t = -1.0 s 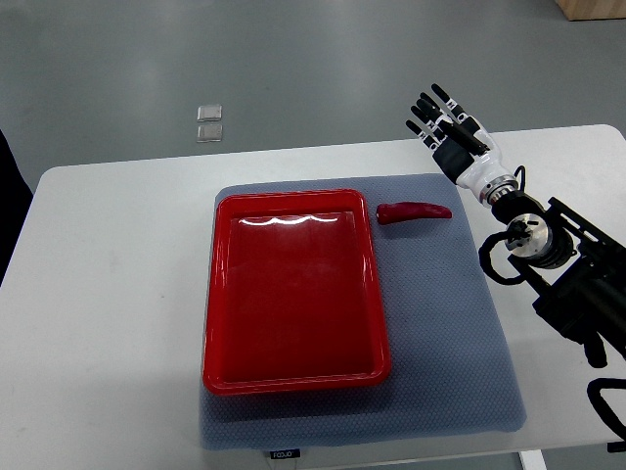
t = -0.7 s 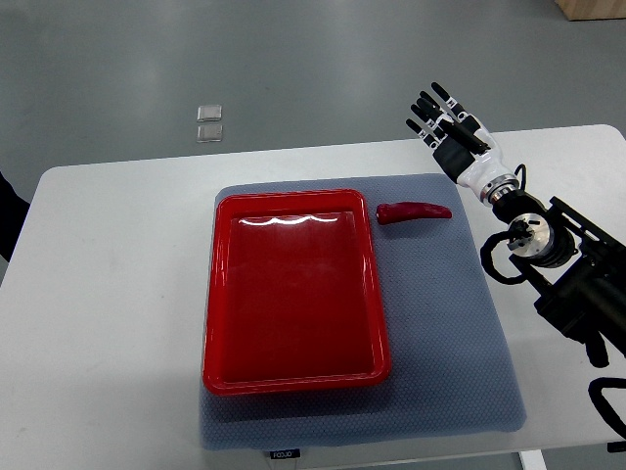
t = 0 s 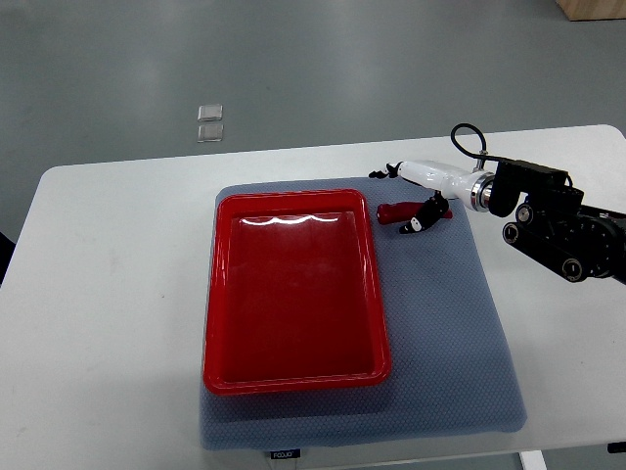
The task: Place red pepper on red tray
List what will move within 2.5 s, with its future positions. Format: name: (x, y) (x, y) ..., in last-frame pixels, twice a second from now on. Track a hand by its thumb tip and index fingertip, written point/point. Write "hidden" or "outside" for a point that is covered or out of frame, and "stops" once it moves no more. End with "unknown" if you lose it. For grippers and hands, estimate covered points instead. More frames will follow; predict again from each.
red pepper: (412, 211) (412, 212) (412, 216) (351, 216) (290, 216) (280, 258)
black and white robot hand: (401, 231)/(370, 175) (410, 229)/(383, 190) (411, 229)/(394, 210) (353, 228)/(334, 208) (296, 227)/(275, 207) (292, 264)/(252, 231)

